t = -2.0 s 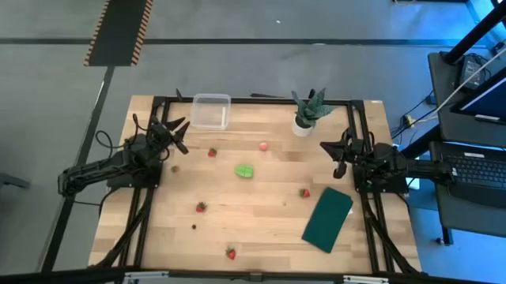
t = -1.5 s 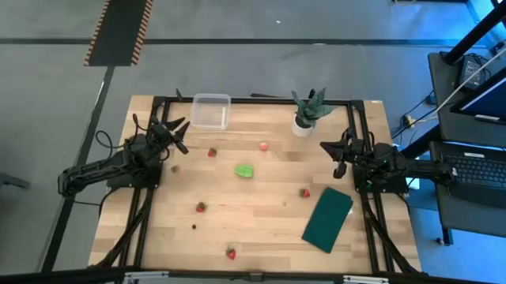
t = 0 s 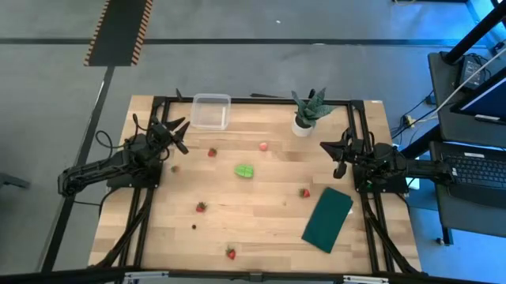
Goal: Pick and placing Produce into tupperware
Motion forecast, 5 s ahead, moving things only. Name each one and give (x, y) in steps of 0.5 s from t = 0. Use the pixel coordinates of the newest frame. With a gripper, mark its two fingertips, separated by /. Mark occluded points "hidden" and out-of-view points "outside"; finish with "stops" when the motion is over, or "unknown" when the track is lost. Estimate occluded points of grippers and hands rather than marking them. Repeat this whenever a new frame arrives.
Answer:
robot's left gripper: (186, 118)/(190, 122) (186, 118)/(190, 122) (186, 118)/(190, 122) (185, 118)/(191, 123) (184, 117)/(192, 124) (187, 117)/(192, 125) (205, 125)/(208, 135) (208, 137)/(211, 146) (209, 141)/(212, 149) (208, 140)/(213, 152) (208, 146)/(215, 155)

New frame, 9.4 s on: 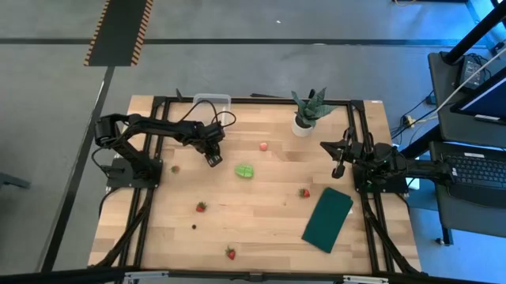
robot's left gripper: (211, 149)/(215, 154) (211, 149)/(214, 154) (210, 149)/(213, 154) (214, 131)/(218, 138) (210, 95)/(215, 101) (211, 101)/(216, 106) (215, 111)/(219, 116) (214, 114)/(219, 119) (214, 114)/(219, 119) (215, 94)/(220, 100) (219, 101)/(223, 109)

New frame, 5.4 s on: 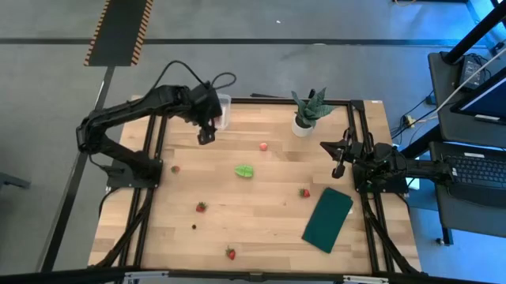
robot's left gripper: (213, 118)/(216, 130) (191, 137)/(196, 149) (172, 155)/(178, 166) (169, 159)/(176, 170) (170, 162)/(176, 172) (171, 164)/(178, 174) (175, 164)/(181, 174) (172, 165)/(179, 175) (173, 166)/(179, 175) (174, 169)/(179, 175) (176, 170)/(179, 174)

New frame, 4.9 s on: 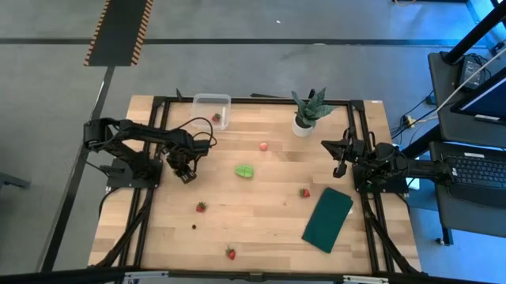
robot's left gripper: (175, 170)/(179, 174) (176, 170)/(179, 174) (176, 170)/(179, 174) (177, 171)/(180, 175) (194, 164)/(197, 167) (214, 129)/(217, 133) (209, 94)/(213, 97) (213, 104)/(216, 107) (216, 111)/(219, 114) (215, 111)/(220, 115) (210, 115)/(215, 121)

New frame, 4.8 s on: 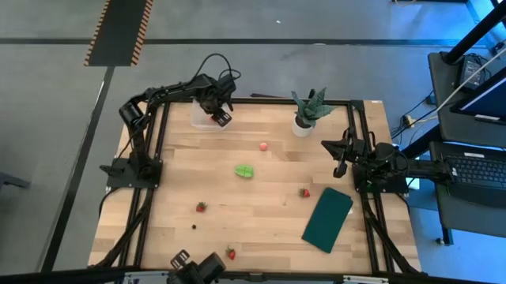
robot's left gripper: (212, 113)/(217, 118) (214, 115)/(218, 122) (224, 132)/(227, 141) (224, 163)/(224, 179) (217, 184)/(221, 201) (200, 199)/(207, 215) (194, 202)/(202, 216) (196, 203)/(204, 216) (199, 204)/(207, 217) stops

